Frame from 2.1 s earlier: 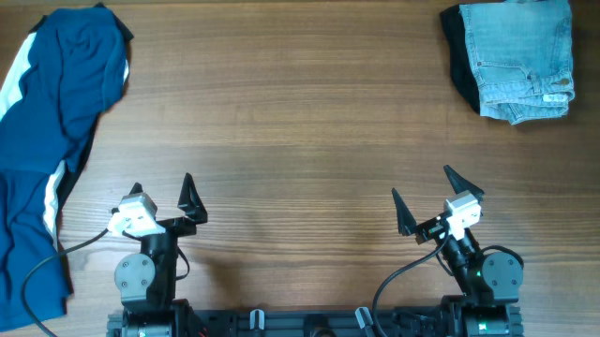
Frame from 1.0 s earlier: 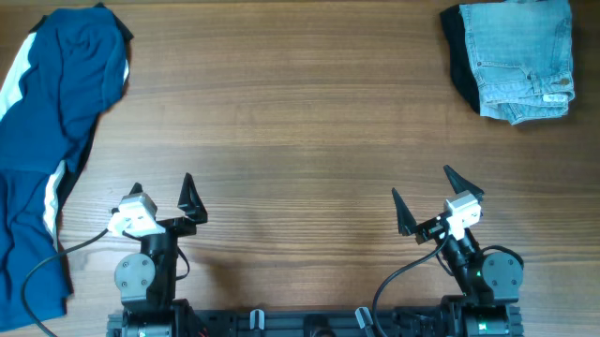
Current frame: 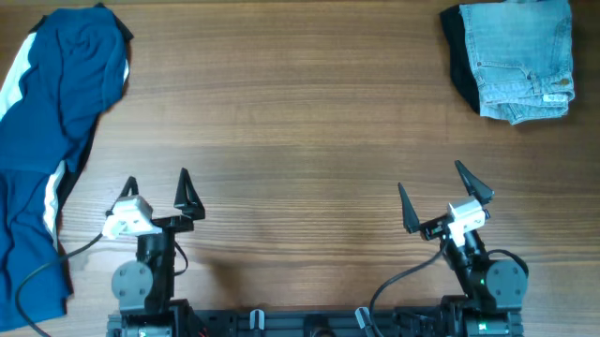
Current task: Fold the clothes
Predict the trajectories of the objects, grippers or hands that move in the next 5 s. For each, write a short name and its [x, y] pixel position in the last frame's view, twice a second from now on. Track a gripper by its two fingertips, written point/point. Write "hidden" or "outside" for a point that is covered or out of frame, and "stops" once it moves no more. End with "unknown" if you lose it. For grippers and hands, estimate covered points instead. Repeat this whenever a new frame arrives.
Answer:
blue polo shirt: [47, 154] [47, 154] [47, 154] [47, 154] [47, 154] [47, 154] [47, 154] [47, 154] [60, 149] [97, 147] [172, 152]
robot's left gripper: [134, 177]/[181, 169] [124, 154]/[175, 146] [124, 112]/[174, 96] [148, 111]/[192, 95] [27, 132]/[66, 101] [40, 143]/[79, 127] [54, 153]/[85, 141] [66, 148]/[70, 147] [67, 138]/[67, 138] [230, 63]/[230, 63] [359, 92]/[359, 92]
robot's right gripper: [403, 183]/[456, 161] [394, 138]/[443, 105] [379, 83]/[415, 52] [378, 64]/[412, 42] [356, 70]/[387, 53] [348, 72]/[373, 60] [351, 70]/[374, 60] [351, 69]/[374, 59] [353, 66]/[374, 57] [396, 42]/[413, 41] [417, 41]/[434, 42]

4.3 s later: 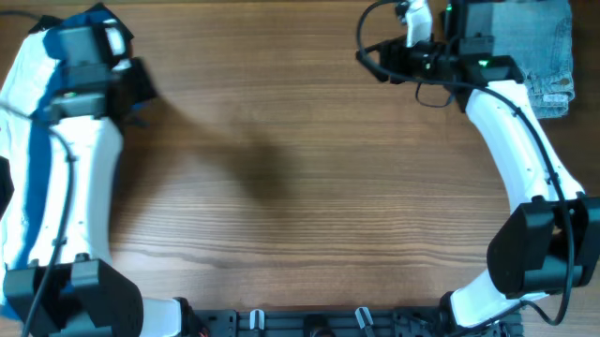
blue polo shirt: [67, 145] [142, 150] [217, 154] [264, 157] stops
robot's left gripper: [135, 77]/[135, 77] [339, 85]/[339, 85] [372, 79]/[372, 79] [358, 83]/[400, 86] [181, 87]/[220, 63] [149, 106]/[187, 77] stops
robot's right gripper: [362, 54]/[381, 48] [417, 41]/[433, 42] [433, 38]/[450, 40] [456, 35]/[475, 39] [355, 34]/[378, 26] [285, 99]/[303, 86] [272, 106]/[288, 89] [273, 101]/[287, 87] [280, 87]/[294, 75] [281, 110]/[296, 96] [266, 88]/[284, 71]

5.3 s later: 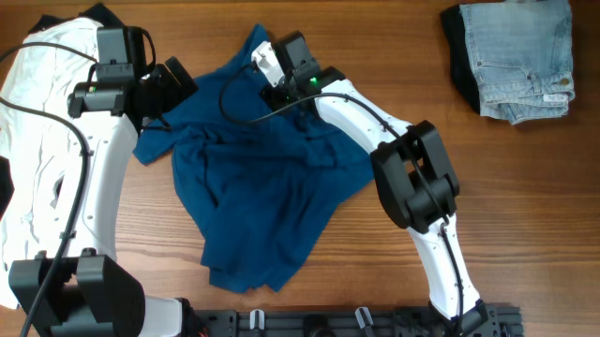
blue polo shirt: [268, 158] [269, 156] [270, 153] [275, 149] [281, 145] [281, 144] [296, 138] [307, 134] [317, 131] [332, 130] [363, 132]
robot's right gripper: [264, 96]/[279, 80] [274, 90]/[276, 89] [333, 23]/[334, 23] [376, 30]/[417, 25] [360, 69]/[388, 69] [368, 95]/[383, 96] [404, 53]/[404, 53] [410, 65]/[450, 77] [365, 117]/[392, 120] [382, 126]/[386, 126] [464, 102]/[469, 103]

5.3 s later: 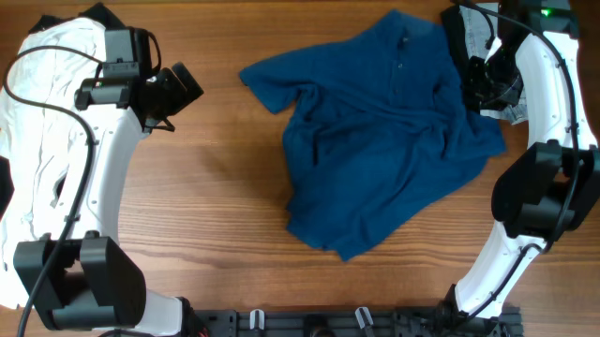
blue polo shirt: [383, 133] [383, 133] [381, 132] [366, 126] [357, 124] [349, 123] [352, 123] [352, 123] [352, 123] [347, 125] [342, 127]
robot's left gripper: [155, 115]/[192, 87] [236, 159]/[277, 146] [283, 160]/[313, 153] [249, 115]/[249, 115] [251, 92]/[251, 92] [289, 157]/[319, 158] [223, 157]/[257, 144] [229, 166]/[261, 148] [241, 172]/[255, 164] [247, 173]/[247, 173] [175, 147]/[175, 147]
robot's right gripper: [466, 100]/[480, 105] [473, 97]/[489, 104] [469, 92]/[486, 99] [445, 86]/[462, 91] [411, 78]/[430, 82] [425, 77]/[446, 82] [425, 76]/[447, 81] [425, 74]/[447, 80] [425, 73]/[447, 78] [425, 72]/[447, 77] [377, 52]/[403, 53]

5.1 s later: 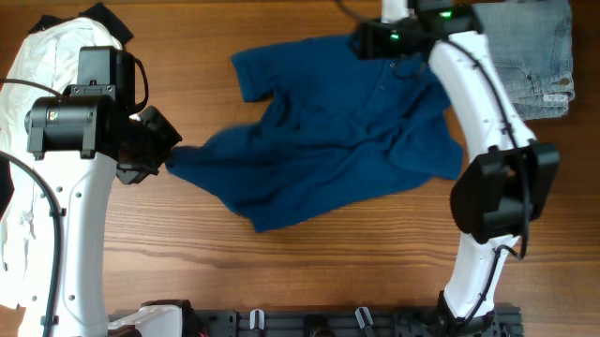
blue polo shirt: [341, 127] [343, 129] [344, 129] [347, 135] [351, 144] [352, 148] [352, 148] [352, 149] [352, 149] [350, 146] [300, 116]
robot's left gripper: [165, 154]/[165, 153] [173, 170]/[173, 169] [173, 166]/[173, 166] [173, 159]/[173, 159] [173, 158]/[173, 158] [173, 158]/[173, 158] [173, 159]/[173, 159] [172, 159]/[173, 158] [172, 159]/[173, 158] [172, 158]/[173, 157] [127, 86]/[128, 86]
robot's right gripper: [343, 40]/[373, 37] [281, 68]/[310, 53] [297, 105]/[326, 91] [360, 142]/[397, 138] [329, 40]/[369, 36] [329, 76]/[359, 67] [343, 83]/[370, 73] [281, 99]/[307, 80] [264, 97]/[288, 78] [285, 96]/[286, 95] outside

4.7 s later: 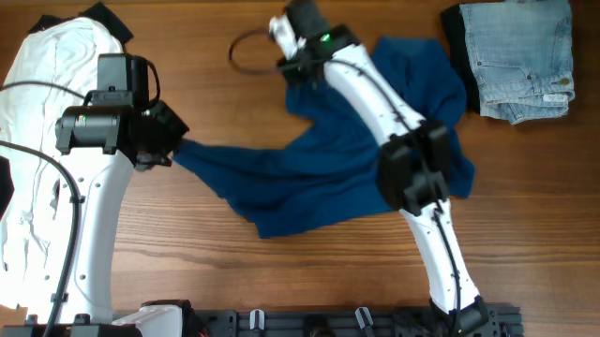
blue polo shirt: [349, 145] [268, 96] [272, 110] [276, 113] [286, 112] [317, 100] [348, 89] [314, 89] [341, 32] [337, 33] [317, 73]
robot's left gripper: [169, 139]/[170, 139] [79, 51]/[80, 51] [98, 62]/[98, 61] [120, 62]/[120, 62] [120, 56]/[120, 56] outside outside outside outside outside [102, 76]/[102, 76]
robot's right gripper: [292, 68]/[292, 67] outside outside outside outside outside outside outside outside outside outside

